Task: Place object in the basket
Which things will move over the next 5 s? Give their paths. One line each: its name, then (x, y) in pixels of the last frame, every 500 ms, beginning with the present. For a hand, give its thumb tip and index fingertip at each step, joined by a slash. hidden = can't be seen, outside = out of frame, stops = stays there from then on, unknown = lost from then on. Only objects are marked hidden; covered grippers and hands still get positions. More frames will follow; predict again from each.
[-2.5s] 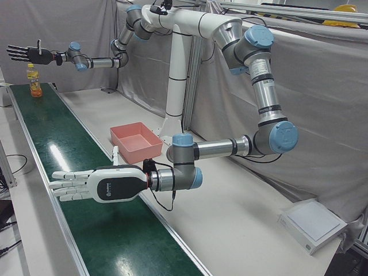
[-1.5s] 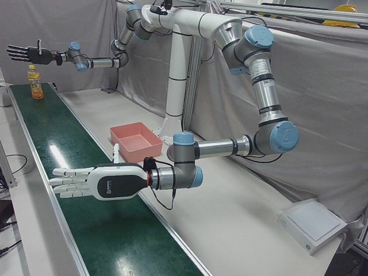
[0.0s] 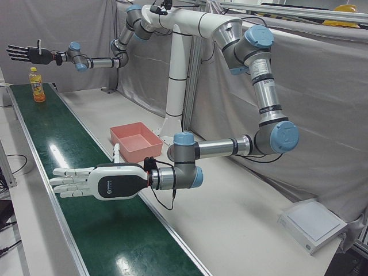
iced tea bottle with yellow cap: (37, 86) (37, 87) (38, 87) (39, 88) (39, 89) (40, 90) (41, 91) (41, 92) (42, 93) stops

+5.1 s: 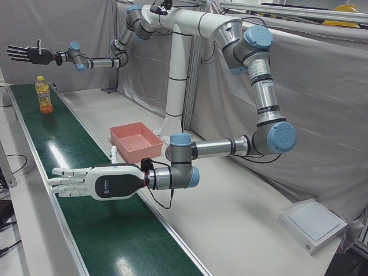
iced tea bottle with yellow cap: (44, 95) (44, 97) (45, 98) (46, 99) (46, 100) (47, 101) (48, 102) (49, 104) (50, 105) (51, 106) (52, 107)

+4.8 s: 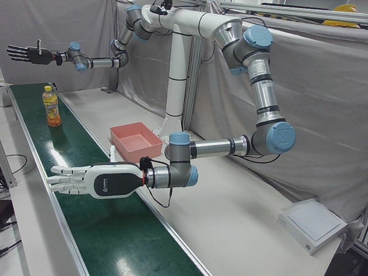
iced tea bottle with yellow cap: (51, 107) (52, 108) (53, 110) (54, 111) (55, 113) (56, 114) (57, 115) (58, 117) (59, 118) (60, 120) (61, 122)

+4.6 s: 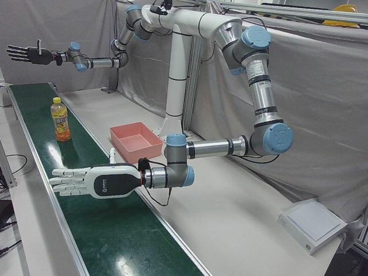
iced tea bottle with yellow cap: (60, 120) (61, 122) (62, 124) (64, 125) (65, 127) (66, 129) (67, 131) (69, 132) (70, 135) (71, 137) (72, 139)
right robot hand: (113, 148)/(52, 172) (113, 148)/(53, 172) (113, 147)/(52, 170) (110, 144)/(51, 165) (107, 140)/(49, 160) (104, 136)/(47, 154) (100, 132)/(44, 147) (96, 128)/(41, 141) (89, 128)/(36, 141) (89, 127)/(35, 139) (88, 126)/(35, 138)

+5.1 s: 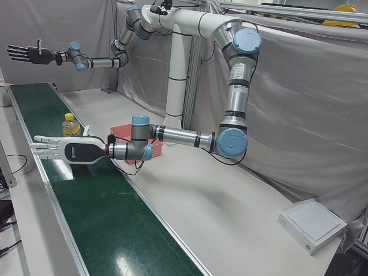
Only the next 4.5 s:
iced tea bottle with yellow cap: (72, 139) (72, 140) (74, 137) (79, 129) (84, 121) (96, 114) (109, 112) (121, 120) (133, 128) (141, 133)
right robot hand: (88, 126)/(35, 137) (88, 127)/(49, 132) (89, 124)/(60, 126) (90, 118)/(66, 117) (91, 112)/(72, 109) (101, 106)/(85, 103) (113, 103)/(97, 100) (125, 106)/(102, 104) (137, 109)/(108, 108) (145, 110)/(111, 110)

